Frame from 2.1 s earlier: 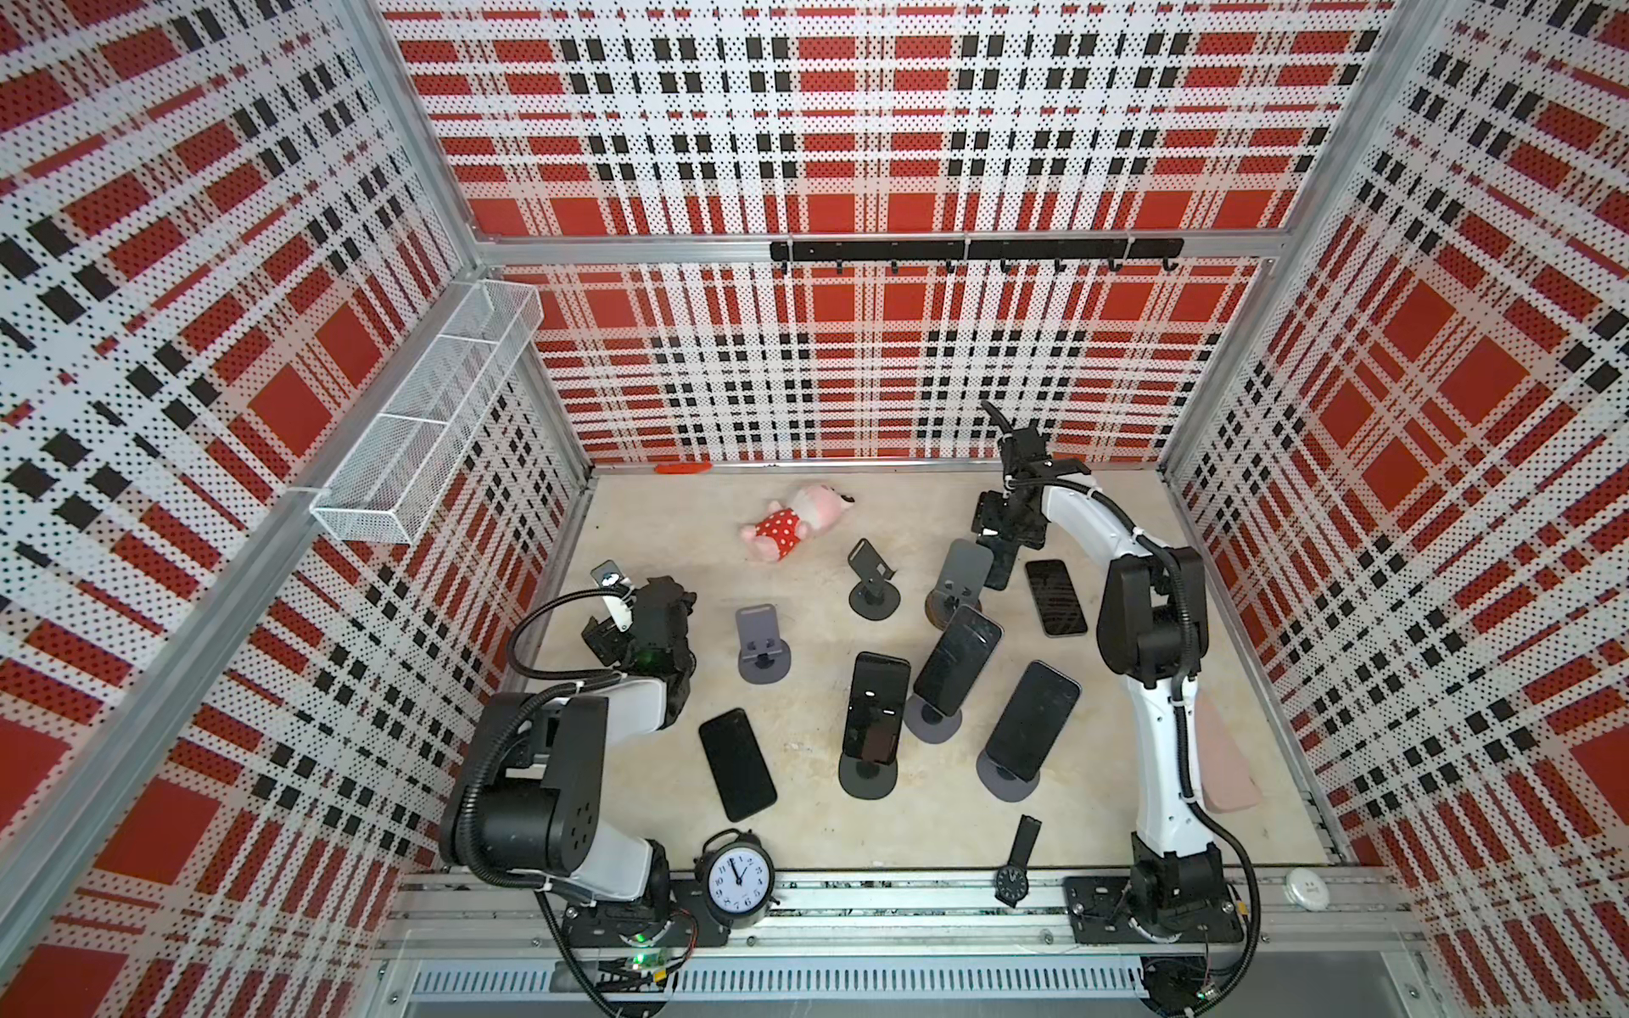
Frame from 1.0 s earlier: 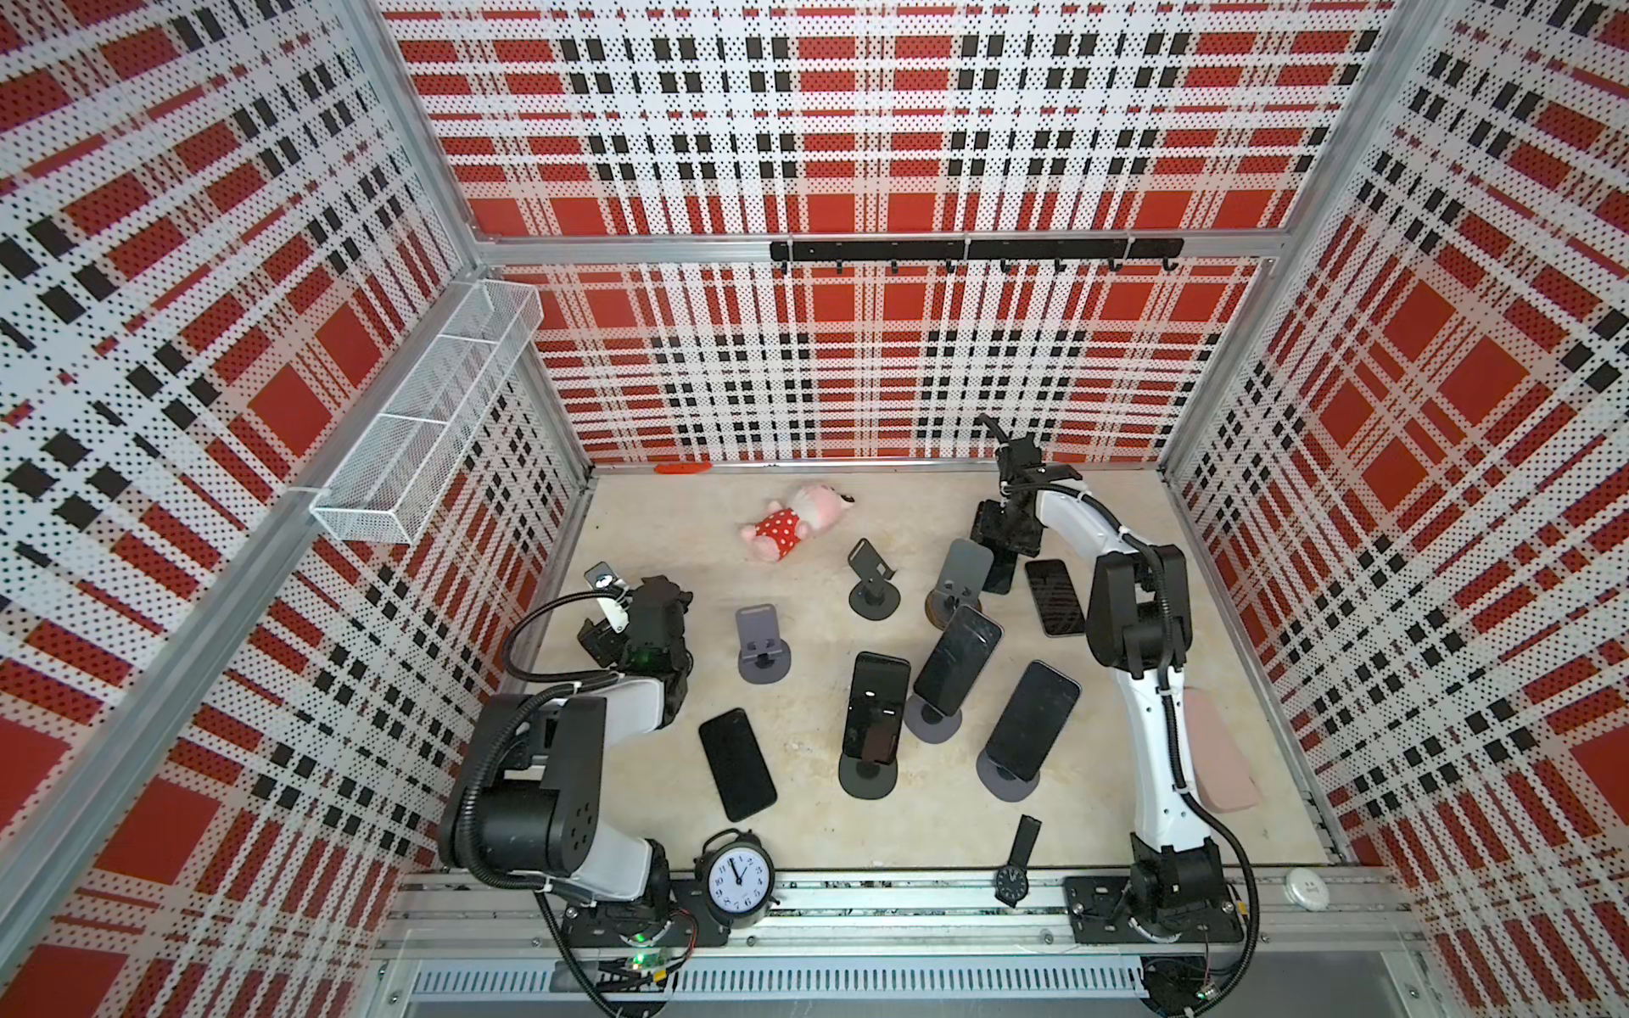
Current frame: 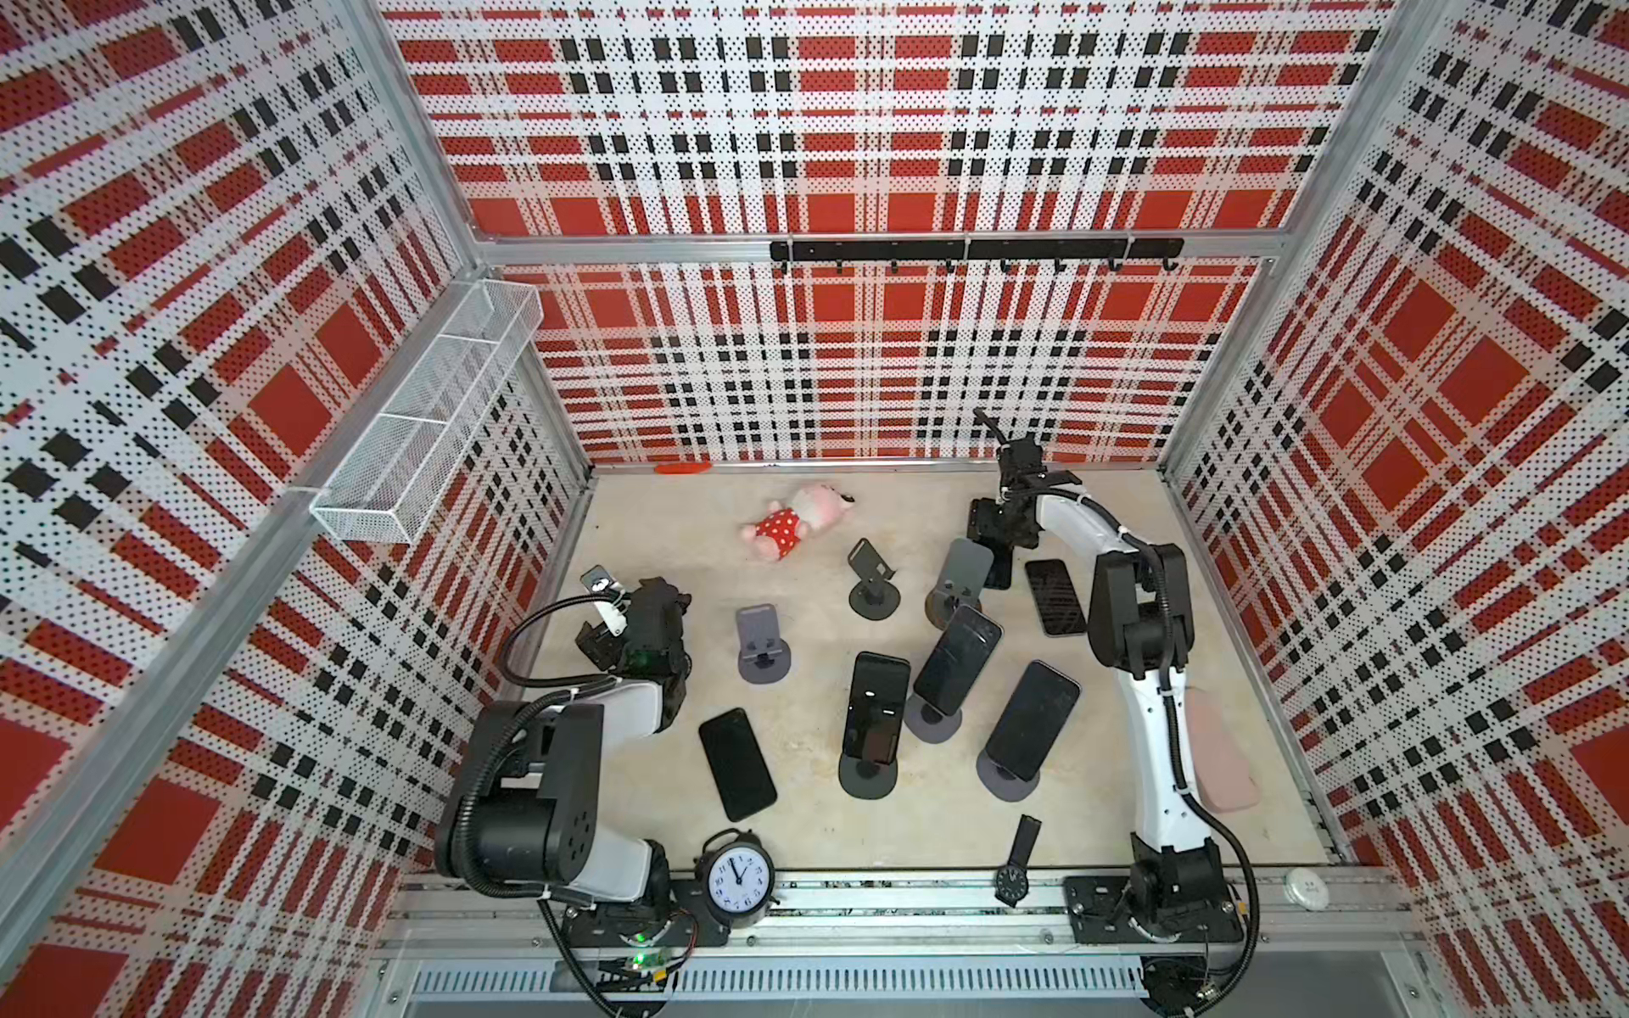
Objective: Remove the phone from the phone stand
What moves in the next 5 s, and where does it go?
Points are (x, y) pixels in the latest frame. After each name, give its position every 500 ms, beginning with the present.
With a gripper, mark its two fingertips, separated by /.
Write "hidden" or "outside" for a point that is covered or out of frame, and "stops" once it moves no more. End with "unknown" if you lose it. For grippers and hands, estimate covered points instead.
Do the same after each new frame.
robot's right gripper: (970, 530)/(1009, 537) (970, 530)/(1010, 537) (970, 530)/(1011, 536) (987, 485)/(1035, 494) (1013, 506)/(1068, 522) (1047, 568)/(1112, 592) (1031, 642)/(1098, 678) (1025, 668)/(1094, 712) (1004, 686)/(1071, 727) (1004, 690)/(1068, 725) (1008, 701)/(1069, 732)

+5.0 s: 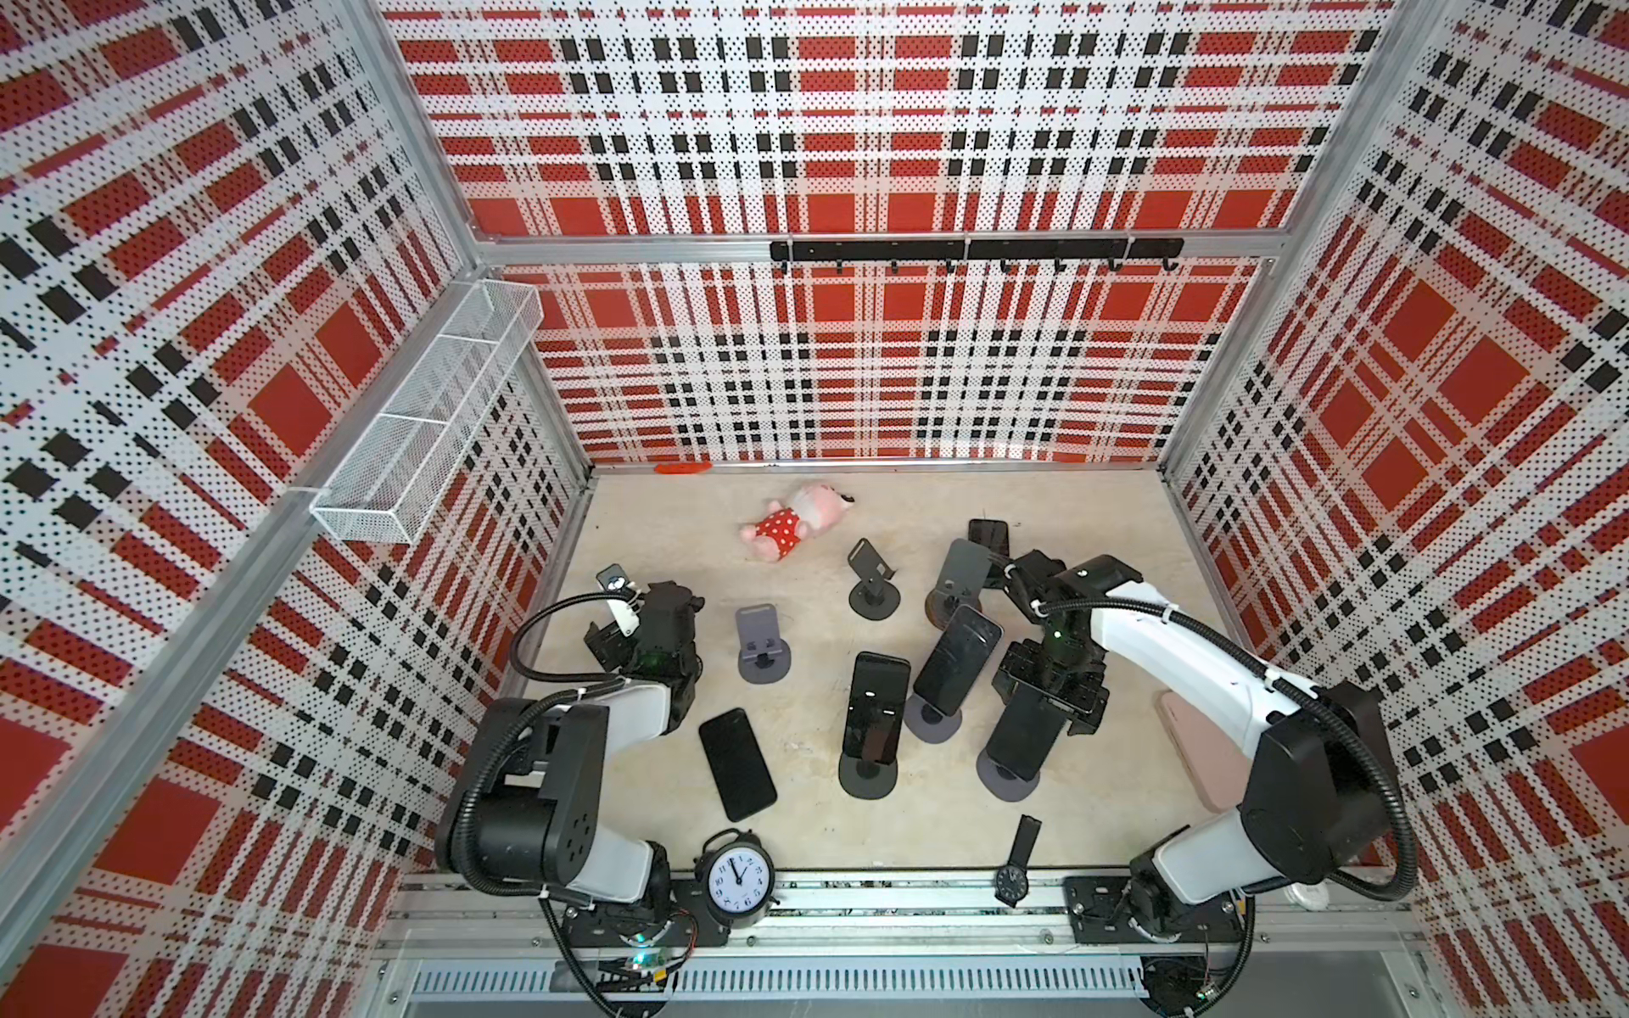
black phone: (1031, 718) (1031, 718) (1037, 708) (1054, 669) (1086, 630) (1067, 637) (1044, 654) (1033, 667) (1023, 677) stops
robot's right gripper: (1008, 701)/(1069, 732) (1009, 702)/(1062, 729) (1014, 694)/(1066, 721) (1023, 649)/(1078, 669) (1066, 608)/(1122, 620) (1041, 624)/(1091, 631) (1015, 637)/(1062, 644) (1007, 651)/(1052, 657) (996, 661)/(1041, 663) stops

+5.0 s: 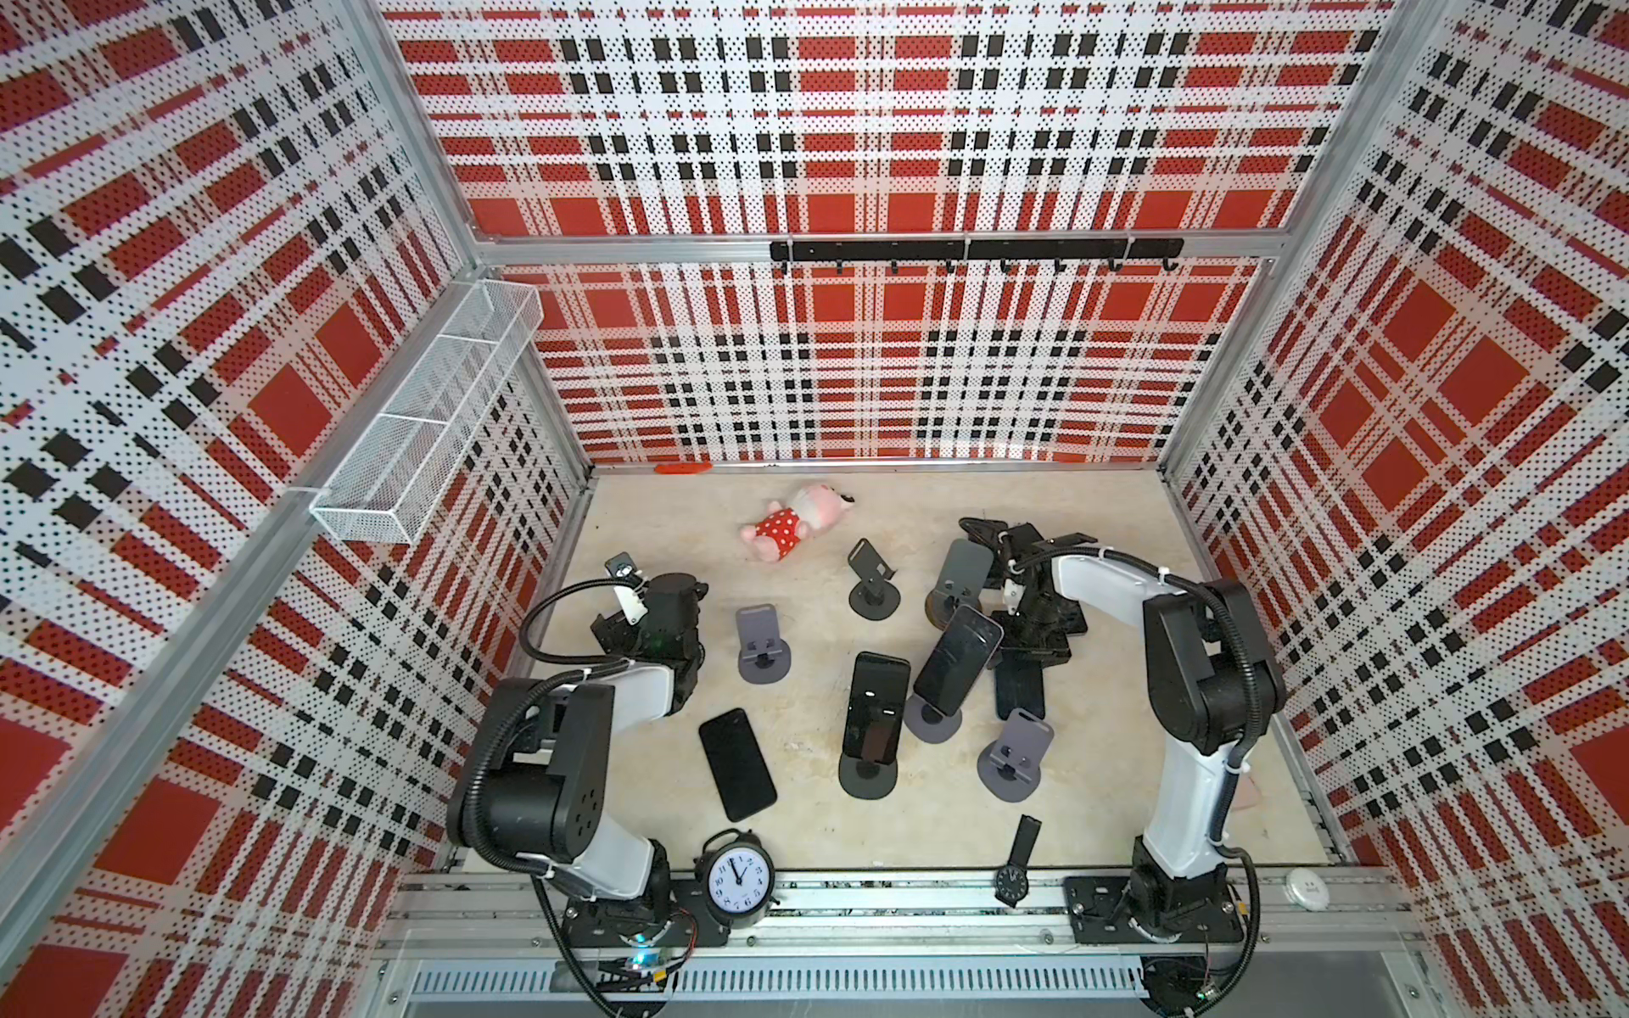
robot's right gripper: (989, 665)/(1034, 667) (989, 664)/(1035, 666) (990, 663)/(1036, 664) (990, 664)/(1036, 664) (990, 664)/(1038, 663) (992, 649)/(1047, 654) (1012, 609)/(1075, 630) (1026, 575)/(1085, 616) (973, 591)/(1030, 632) (943, 616)/(1002, 651) (929, 632)/(988, 668)

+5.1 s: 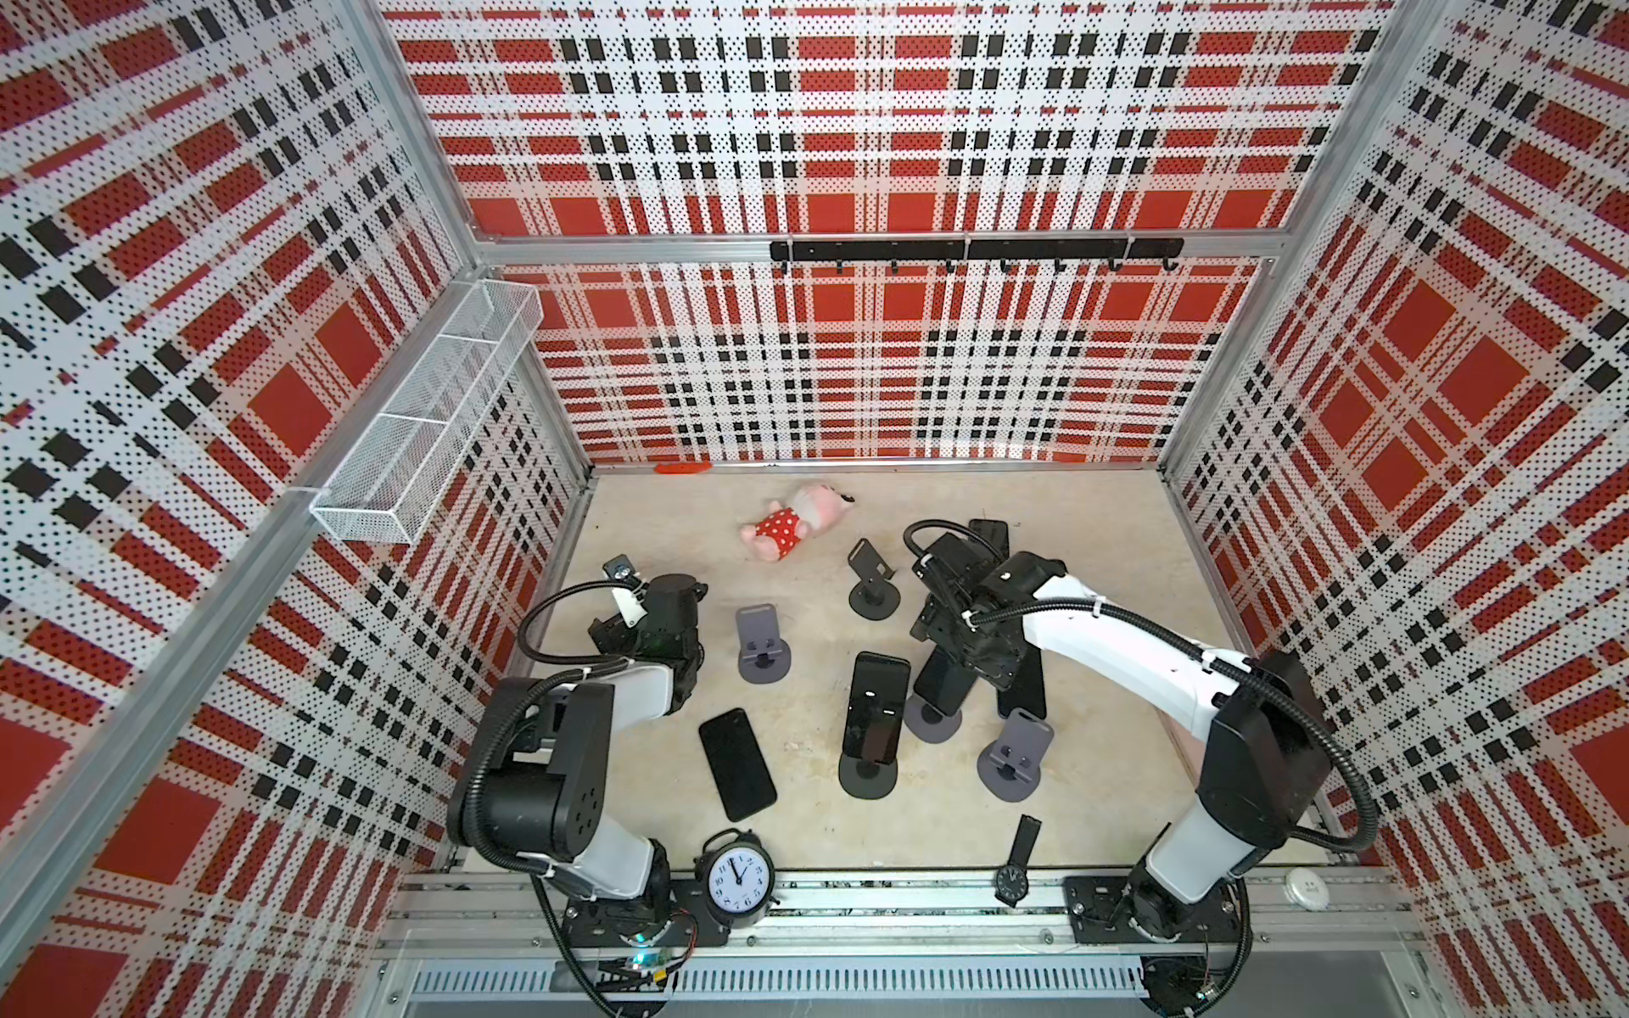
black phone: (957, 659) (957, 659) (959, 657) (970, 639) (979, 601) (962, 576) (931, 588) (930, 615) (932, 627) (931, 639) (928, 645)
robot's right gripper: (929, 635)/(986, 670) (932, 648)/(981, 676) (938, 651)/(984, 675) (946, 631)/(995, 651) (956, 586)/(1008, 597) (938, 572)/(986, 567) (899, 588)/(937, 570) (901, 631)/(929, 602) (905, 637)/(926, 602) (917, 661)/(937, 625) (916, 672)/(933, 634)

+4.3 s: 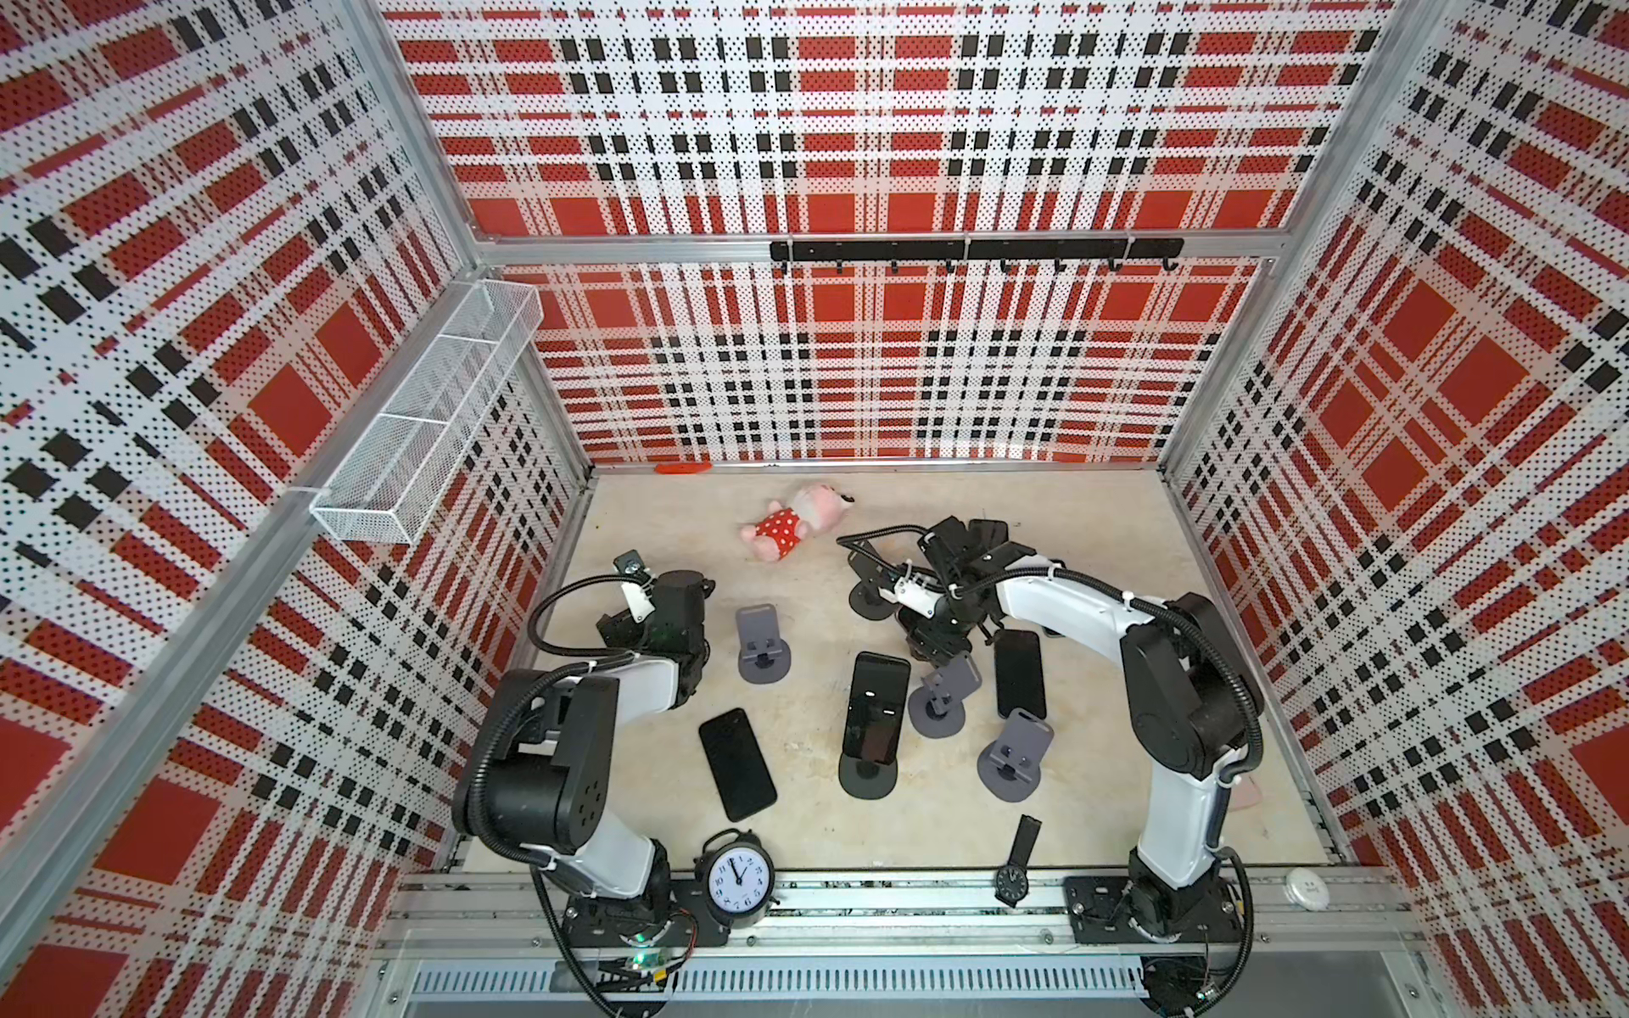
robot's left gripper: (607, 618)/(663, 588) (606, 618)/(663, 588) (606, 618)/(663, 588) (606, 619)/(662, 589) (606, 619)/(661, 589) (606, 620)/(662, 590) (606, 620)/(663, 591) (607, 620)/(663, 591) (607, 620)/(663, 591) (604, 588)/(663, 557) (699, 517)/(765, 501)
robot's right gripper: (914, 656)/(935, 621) (918, 671)/(935, 634) (916, 672)/(933, 634) (916, 676)/(931, 639) (913, 678)/(928, 640) (913, 679)/(927, 639) (913, 678)/(927, 637) (912, 679)/(926, 637) (894, 654)/(915, 612) (918, 587)/(958, 554) (1004, 540)/(1078, 540)

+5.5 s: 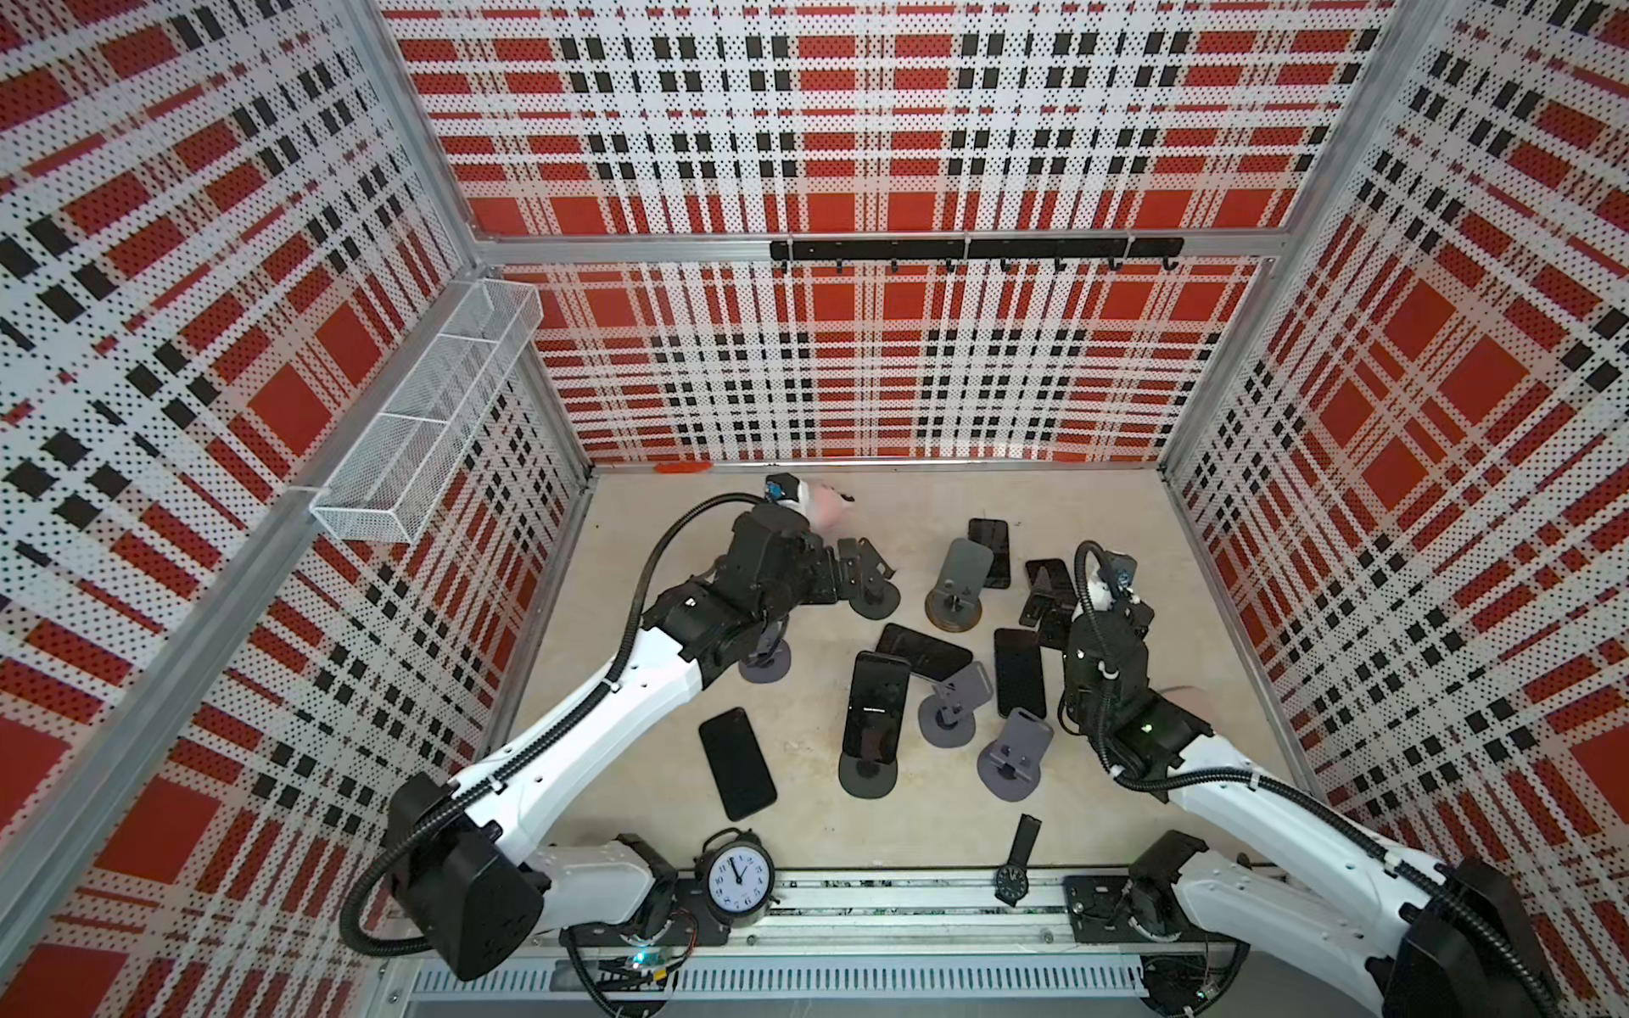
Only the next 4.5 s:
glossy black phone: (876, 708) (876, 708) (876, 708) (876, 708) (876, 708) (873, 705) (856, 676) (812, 660) (800, 700) (802, 724)
robot's left gripper: (796, 556)/(861, 552) (847, 610)/(916, 610) (856, 646)/(928, 652) (851, 668)/(922, 674) (849, 686)/(911, 695) (850, 689)/(903, 697) (827, 659)/(882, 659) (781, 639)/(835, 635) (776, 675)/(826, 680) (785, 695)/(832, 704)

